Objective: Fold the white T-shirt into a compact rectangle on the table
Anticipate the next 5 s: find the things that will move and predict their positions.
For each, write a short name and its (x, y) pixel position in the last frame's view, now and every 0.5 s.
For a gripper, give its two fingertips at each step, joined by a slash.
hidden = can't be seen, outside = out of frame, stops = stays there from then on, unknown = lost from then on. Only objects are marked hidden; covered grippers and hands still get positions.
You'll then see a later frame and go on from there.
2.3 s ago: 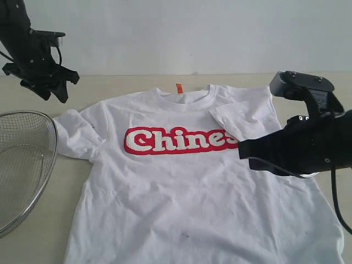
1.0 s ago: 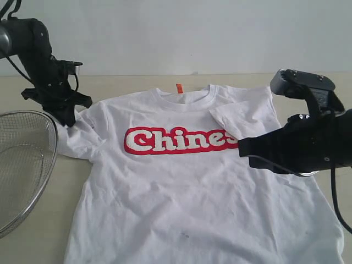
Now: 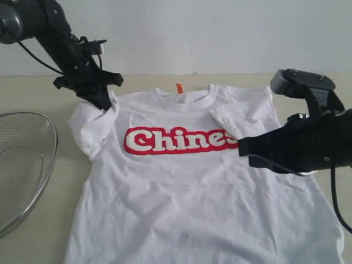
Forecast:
robot's left gripper: (106, 108)/(108, 108) (126, 103)/(137, 103) (111, 107)/(117, 107) (105, 106)/(126, 108) (127, 119)/(129, 119) (154, 124)/(160, 124) (144, 119)/(160, 119) (125, 125)/(134, 127) (136, 144)/(138, 145) (140, 137)/(142, 138) (152, 151)/(153, 152)

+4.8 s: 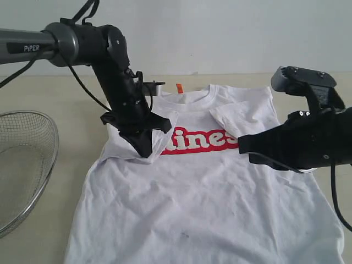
robot's left gripper: (147, 156)/(149, 157) (130, 138)/(132, 139) (117, 125)/(118, 125) (111, 130)/(113, 131) (106, 122)/(108, 122) (113, 67)/(114, 66) (71, 151)/(73, 151) outside outside outside outside
robot's right gripper: (250, 156)/(250, 156) (249, 156)/(250, 156) (250, 155)/(250, 155) (250, 155)/(250, 155) (249, 157)/(250, 157) (262, 132)/(262, 132) (314, 206)/(314, 206) (322, 255)/outside outside (317, 263)/(351, 262) (316, 263)/(351, 261)

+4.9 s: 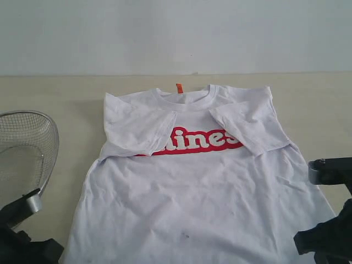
robot's left gripper: outside outside outside outside outside outside (108, 232)/(110, 231) (84, 259)/(86, 259) outside outside outside
robot's right gripper: (316, 263)/(351, 261) (316, 263)/(351, 261) (315, 262)/(351, 261) (313, 258)/(348, 258) outside outside (305, 218)/(305, 218) (306, 216)/(306, 216) (307, 218)/(307, 218) (308, 219)/(308, 219) (306, 216)/(306, 216)

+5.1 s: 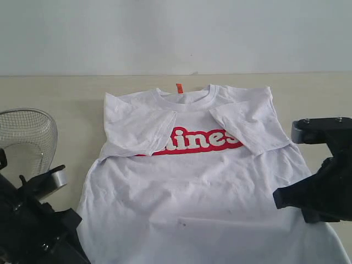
white T-shirt: (201, 184) (202, 184) (204, 183) (206, 180) (196, 153) (193, 138) (194, 128) (191, 128) stops
robot's left gripper: outside outside outside (139, 203)/(140, 202) (125, 144)/(126, 142) (129, 105)/(130, 104) (123, 91)/(125, 89) (120, 89)/(121, 88) (115, 100)/(129, 87) (103, 87)/(104, 86) (90, 89)/(92, 88)
robot's right gripper: (306, 216)/(306, 216) (305, 215)/(305, 215) (304, 213)/(304, 213) (290, 175)/(290, 175) (270, 125)/(270, 125) (270, 98)/(270, 98) (259, 83)/(259, 83) (251, 86)/(252, 86) (245, 108)/(264, 109) (281, 106)/(302, 107) (288, 122)/(310, 122)

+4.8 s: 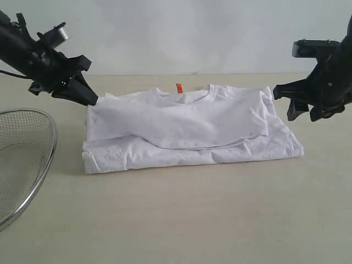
white T-shirt: (190, 129) (188, 128) (188, 127) (188, 127) (194, 131) (199, 135) stops
robot's left gripper: (94, 103)/(96, 102) (88, 80)/(90, 79) (97, 85)/(98, 85) (95, 88)/(98, 87) (75, 90)/(94, 84) (90, 137)/(102, 137) (87, 156)/(107, 154) (84, 161)/(104, 160) (99, 163)/(109, 161) (102, 169)/(104, 168) (99, 156)/(101, 156)
robot's right gripper: (288, 117)/(309, 118) (289, 136)/(310, 136) (279, 147)/(298, 147) (286, 151)/(287, 151) (290, 159)/(291, 159) (305, 160)/(305, 160) (304, 158)/(305, 158) (304, 156)/(304, 156) (303, 156)/(304, 156) (303, 159)/(304, 159) (304, 155)/(304, 155)

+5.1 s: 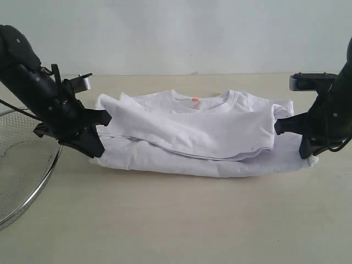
white T-shirt: (201, 135) (202, 141) (207, 167) (210, 182) stops
robot's left gripper: (98, 156)/(100, 155) (93, 171)/(95, 171) (81, 198)/(83, 198) (84, 215)/(86, 215) (84, 213)/(86, 214) (80, 209)/(89, 210) (75, 203)/(100, 204) (75, 202)/(101, 202) (81, 201)/(95, 201) (88, 199)/(90, 199) (88, 199)/(90, 199)
robot's right gripper: (303, 155)/(304, 155) (309, 158)/(310, 158) (329, 192)/(330, 192) (313, 197)/(348, 198) (285, 193)/(308, 189) (284, 194)/(305, 190) (282, 200)/(304, 197) (277, 200)/(290, 200) (275, 176)/(275, 176) (267, 140)/(267, 140) (268, 120)/(269, 120)

